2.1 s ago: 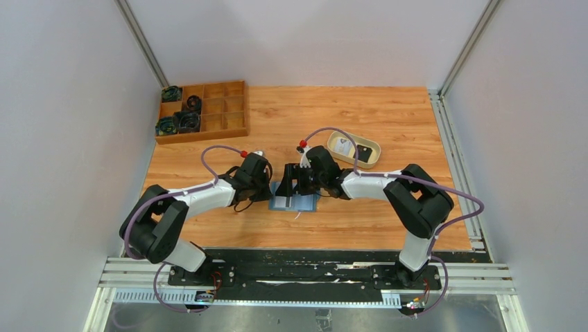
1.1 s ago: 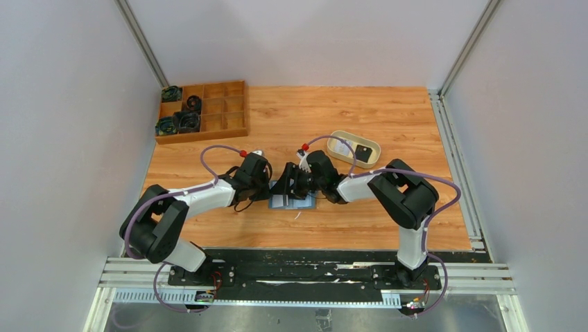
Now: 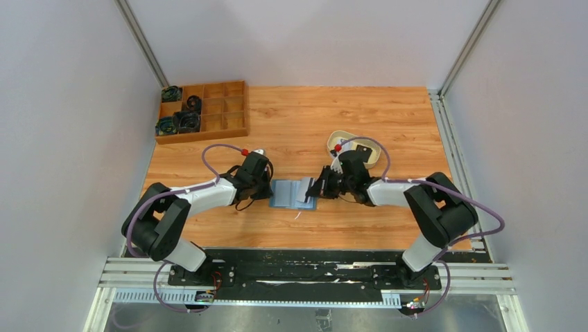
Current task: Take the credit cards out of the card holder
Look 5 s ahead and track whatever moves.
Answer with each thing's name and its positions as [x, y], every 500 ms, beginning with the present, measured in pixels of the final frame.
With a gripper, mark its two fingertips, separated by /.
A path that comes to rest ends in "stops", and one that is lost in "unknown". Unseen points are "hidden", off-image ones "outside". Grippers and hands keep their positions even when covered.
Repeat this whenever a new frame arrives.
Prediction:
grey card with dark stripe: [304, 190] [320, 172] [337, 154] [343, 147] stops
robot's right gripper: [306, 194]/[306, 194] [342, 147]/[342, 147] [342, 148]/[342, 148] [340, 146]/[342, 147] [345, 136]/[354, 139] [299, 157]/[317, 155] [276, 185]/[293, 183] [271, 190]/[289, 184] [280, 192]/[300, 181] [277, 188]/[297, 174] [267, 182]/[289, 173]

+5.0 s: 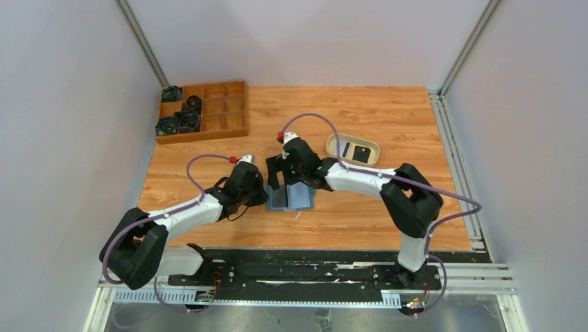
black card: [279, 196] [278, 197] [275, 199] [275, 199] [280, 198] [290, 197] [301, 193] [330, 170] [356, 153] [365, 151] [366, 152]
robot's right gripper: [268, 181]/[289, 173] [270, 193]/[286, 190] [267, 193]/[280, 196] [266, 197]/[275, 202] [271, 203]/[278, 208] [285, 199]/[287, 200] [300, 198]/[300, 198] [329, 168]/[329, 168] [359, 152]/[359, 152] [369, 152]/[369, 152] [368, 153]/[368, 153]

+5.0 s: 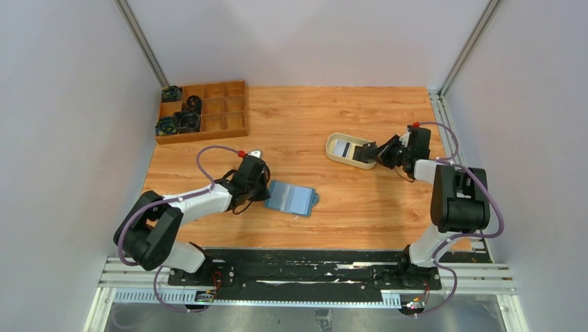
blue card holder: [291, 198] [293, 198] [292, 193] [290, 189] [288, 188] [286, 189] [286, 190] [283, 190] stops
robot's left gripper: [269, 193]/[269, 193] [271, 191]/[271, 191] [271, 188]/[271, 188] [272, 177]/[272, 177] [271, 178]/[271, 178] [268, 181]/[268, 181] stops
robot's right gripper: [368, 153]/[368, 153] [368, 145]/[369, 146] [373, 142]/[377, 145] [369, 136]/[378, 140] [344, 139]/[360, 140] [346, 149]/[364, 147] [348, 154]/[363, 152] [352, 154]/[363, 154] [353, 156]/[370, 159] [354, 154]/[372, 155] [355, 147]/[373, 148]

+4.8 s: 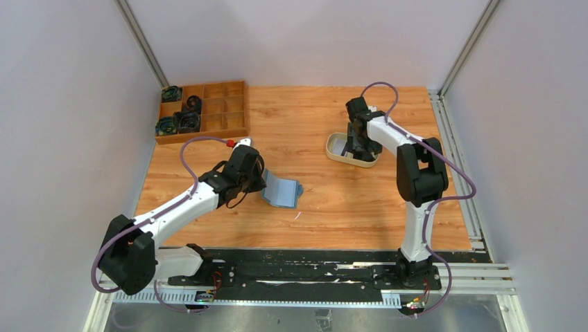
robot's left gripper: [264, 182]/[264, 182] [263, 181]/[263, 181] [263, 181]/[263, 181] [263, 182]/[263, 182] [261, 182]/[261, 182] [261, 182]/[261, 182] [260, 182]/[260, 182] [262, 169]/[262, 169] stops
robot's right gripper: [356, 151]/[374, 152] [352, 145]/[371, 147] [350, 150]/[368, 151] [353, 152]/[371, 153] [352, 148]/[370, 151] [357, 144]/[375, 146] [350, 149]/[372, 147] [353, 155]/[374, 151] [353, 155]/[370, 154] [362, 151]/[362, 151] [358, 155]/[369, 155]

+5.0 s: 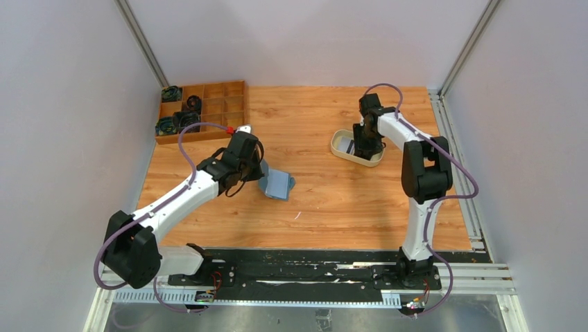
blue card holder: [276, 182] [278, 190] [280, 193] [276, 180] [268, 163] [270, 170] [277, 189] [279, 191] [283, 193] [288, 192] [295, 169]
white patterned card: hidden hidden hidden hidden hidden hidden hidden [281, 192] [287, 193] [291, 193] [299, 170]
robot's left gripper: [261, 171]/[261, 171] [259, 194]/[259, 194] [261, 189]/[261, 189] [264, 166]/[264, 166] [263, 145]/[263, 145] [265, 156]/[265, 156] [261, 177]/[261, 177] [256, 185]/[256, 185] [259, 192]/[265, 189] [268, 193]/[272, 191] [284, 173]/[284, 173]
robot's right gripper: [358, 154]/[369, 154] [312, 146]/[326, 144] [278, 169]/[287, 166] [274, 174]/[280, 171] [272, 166]/[275, 163] [289, 169]/[297, 169] [298, 174]/[309, 171] [301, 181]/[313, 177] stops

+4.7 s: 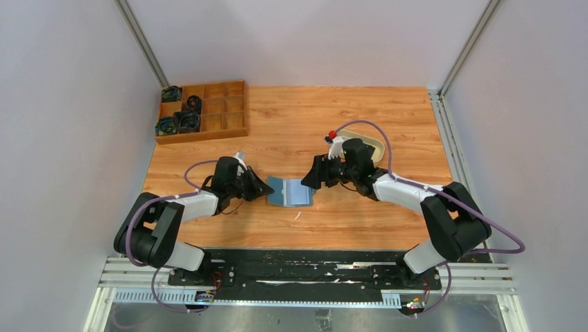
blue card holder: [289, 192] [298, 155] [306, 131] [304, 130] [303, 129] [305, 129] [305, 129] [304, 132] [300, 134] [292, 147] [290, 176]
white patterned card: [292, 193] [304, 156] [312, 132] [311, 132] [311, 131] [311, 131] [311, 131] [311, 135] [315, 139] [332, 142] [350, 142]
robot's left gripper: [273, 190]/[273, 190] [289, 146]/[289, 146] [291, 129]/[291, 129] [291, 129]/[291, 129] [291, 128]/[291, 128] [291, 128]/[291, 128] [291, 128]/[291, 128] [290, 131]/[290, 131] [288, 131]/[288, 131] [282, 136]/[282, 136] [279, 174]/[279, 174]
robot's right gripper: [301, 182]/[313, 178] [296, 168]/[304, 165] [324, 133]/[323, 132] [317, 130]/[315, 130] [304, 131]/[302, 131] [303, 129]/[303, 129] [302, 129]/[302, 129] [304, 133]/[304, 133] [311, 136]/[311, 136] [336, 145]/[336, 145] [354, 146]/[354, 146]

